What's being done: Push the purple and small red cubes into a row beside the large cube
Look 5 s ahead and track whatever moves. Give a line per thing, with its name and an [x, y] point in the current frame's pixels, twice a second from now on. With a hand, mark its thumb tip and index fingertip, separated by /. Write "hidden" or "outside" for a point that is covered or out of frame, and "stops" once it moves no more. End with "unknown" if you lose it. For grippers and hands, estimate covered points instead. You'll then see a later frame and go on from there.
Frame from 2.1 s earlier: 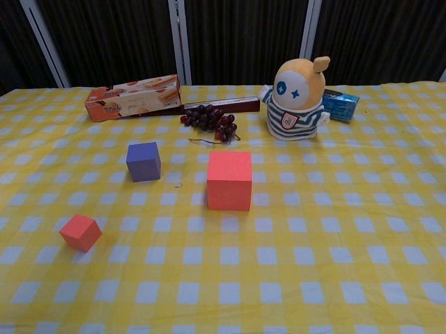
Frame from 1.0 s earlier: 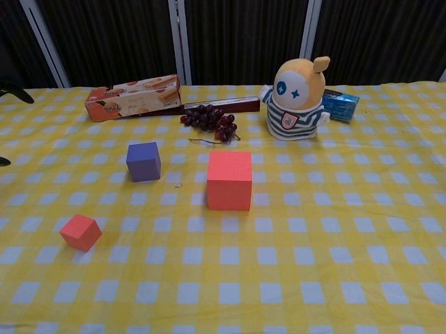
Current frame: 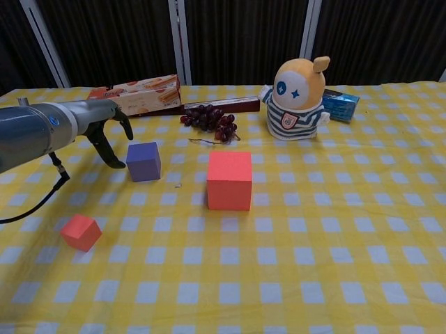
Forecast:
purple cube: [144, 162] [145, 162] [151, 168] [170, 181] [187, 180] [190, 180] [195, 184] [195, 184] [195, 184] [195, 184] [200, 185]
gray and black robot hand: [123, 166]/[131, 138] [135, 170]/[141, 147] [141, 175]/[149, 151] [159, 189]/[168, 163] [176, 187]/[185, 161] [180, 187]/[188, 161] [185, 197]/[193, 164] [174, 193]/[186, 157] [158, 190]/[172, 172] [163, 191]/[176, 175] [171, 194]/[184, 178]

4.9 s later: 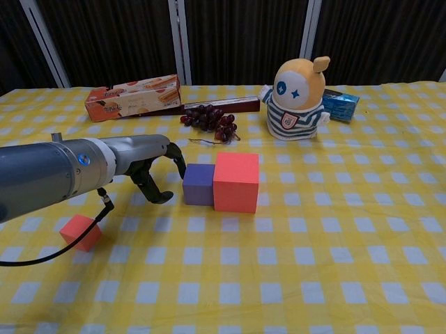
small red cube: [81, 232] [81, 232] [81, 232] [81, 232] [81, 232] [77, 231] [98, 201] [153, 187] [168, 183] [170, 189] [170, 189]
gray and black robot hand: [171, 194]/[184, 178] [168, 193]/[182, 177] [111, 209]/[137, 168] [63, 227]/[93, 190] [64, 245]/[92, 211] [72, 241]/[88, 220] [95, 209]/[107, 188] [152, 193]/[157, 174] [169, 190]/[173, 170] [172, 200]/[180, 170] [134, 183]/[142, 171]

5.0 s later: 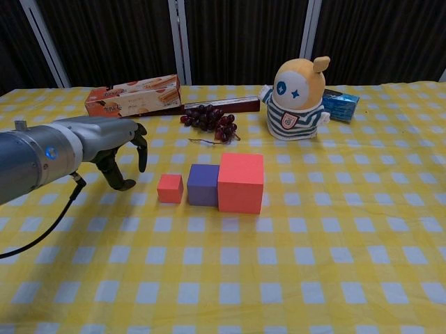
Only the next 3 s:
gray and black robot hand: [134, 183]/[142, 171] [135, 193]/[145, 181] [144, 198]/[154, 185] [153, 199]/[162, 186] [154, 203]/[163, 190] [155, 205]/[164, 192] [140, 197]/[150, 182]

